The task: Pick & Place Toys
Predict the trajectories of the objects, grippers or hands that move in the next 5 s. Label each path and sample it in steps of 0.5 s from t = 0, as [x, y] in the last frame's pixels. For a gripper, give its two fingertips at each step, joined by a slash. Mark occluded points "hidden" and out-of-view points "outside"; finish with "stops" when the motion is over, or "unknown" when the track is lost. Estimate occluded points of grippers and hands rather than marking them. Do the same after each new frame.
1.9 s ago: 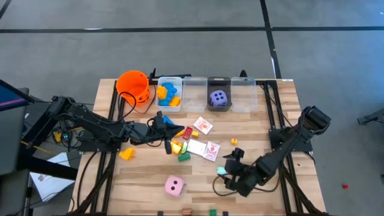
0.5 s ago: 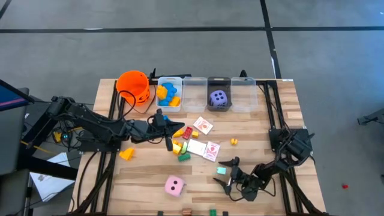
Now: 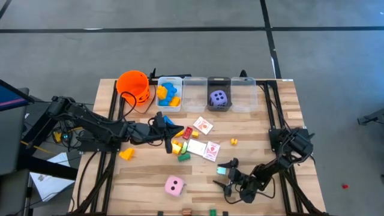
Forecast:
light teal toy block: [221, 170] [221, 170] [222, 173] [225, 164] [231, 134] [243, 111] hidden hidden [248, 100] stops
robot's left gripper: [184, 128]/[184, 128] [184, 128]/[184, 128] [184, 128]/[184, 128] [184, 128]/[184, 128] [184, 128]/[184, 128] [183, 130]/[183, 130] [182, 128]/[182, 128] [182, 122]/[182, 122] [184, 120]/[184, 120] [184, 120]/[184, 120] [185, 123]/[185, 123]
robot's right gripper: [215, 180]/[220, 165] [217, 176]/[220, 166] [218, 173]/[219, 168] [218, 166]/[220, 160] [225, 131]/[229, 127] [239, 107]/[245, 105] [245, 98]/[251, 96] [240, 98]/[250, 94] [230, 135]/[237, 126] [237, 152]/[242, 142] [238, 149]/[242, 139]

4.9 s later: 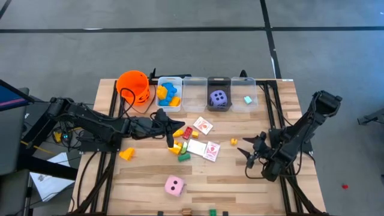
small yellow toy block: [234, 142] [234, 142] [234, 142] [234, 142] [234, 142] [234, 142] [234, 141] [233, 141] [233, 141] [232, 137] [239, 108]
robot's right gripper: [238, 148]/[242, 139] [239, 146]/[243, 138] [239, 146]/[243, 137] [239, 145]/[243, 136] [240, 144]/[243, 136] [238, 146]/[242, 137] [235, 145]/[239, 137] [233, 148]/[237, 140] [227, 144]/[232, 136] [228, 138]/[230, 136] [233, 105]/[236, 103]

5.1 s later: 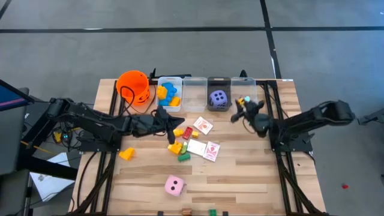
small yellow toy block: [241, 101] hidden [236, 107] stops
robot's left gripper: [185, 119]/[185, 119] [185, 119]/[185, 119] [185, 120]/[185, 120] [186, 127]/[186, 127] [186, 131]/[186, 131] stops
robot's right gripper: [236, 99]/[239, 97] [235, 92]/[240, 90] [220, 125]/[221, 119] [224, 146]/[225, 141] [214, 149]/[214, 148] [213, 152]/[213, 152] [219, 157]/[219, 157] [221, 150]/[221, 150] [226, 154]/[226, 154] [230, 149]/[230, 149] [226, 144]/[226, 144]

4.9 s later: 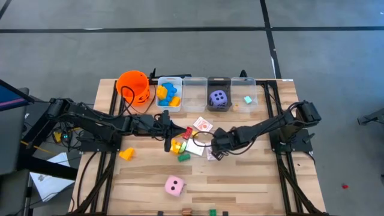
robot's left gripper: [186, 131]/[186, 131] [186, 131]/[186, 131] [186, 131]/[186, 131] [186, 142]/[186, 142] [174, 179]/[174, 179] stops
robot's right gripper: [221, 144]/[221, 144] [223, 146]/[223, 146] [227, 178]/[227, 178] [225, 210]/[225, 210] outside outside outside/[210, 209] outside/[211, 208] outside/[211, 207] stops

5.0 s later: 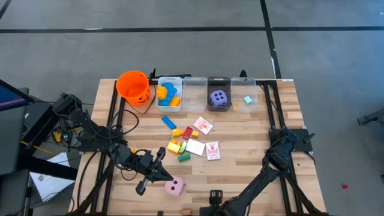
square green toy block: hidden hidden hidden [220, 177] [233, 139] [246, 112] [250, 97] hidden hidden [248, 107] [248, 107]
robot's left gripper: [173, 180]/[173, 180] [173, 180]/[173, 180] [173, 181]/[173, 181] [173, 180]/[173, 180] [173, 181]/[173, 181] [181, 164]/[181, 164] [186, 152]/[186, 152] [186, 152]/[186, 152] [186, 152]/[186, 153] [185, 166]/[181, 175] [187, 194]/[184, 208]
robot's right gripper: outside/[211, 206] outside/[213, 207] [213, 215]/[213, 209] [219, 194]/[219, 186] [233, 131]/[236, 125] [250, 103]/[255, 101] [246, 96]/[250, 94] [240, 95]/[249, 91] [226, 118]/[230, 109] [226, 145]/[227, 133] [223, 160]/[221, 148]

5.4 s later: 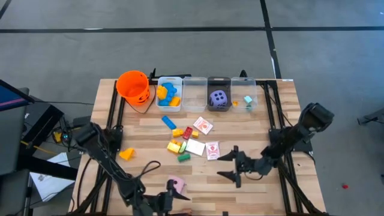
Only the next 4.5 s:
large pink die: [175, 186] [175, 186] [175, 186] [175, 187] [175, 188] [175, 187] [175, 187] [175, 187] [170, 179] [161, 162]
robot's left gripper: [190, 200]/[190, 213] [187, 196]/[186, 207] [186, 201]/[184, 213] [187, 208]/outside [186, 204]/[184, 215] [185, 203]/[184, 215] [186, 203]/[184, 214] [185, 203]/[184, 214] [180, 188]/[179, 199] [177, 180]/[178, 191]
robot's right gripper: [216, 173]/[217, 160] [201, 172]/[204, 157] [200, 166]/[204, 153] stops

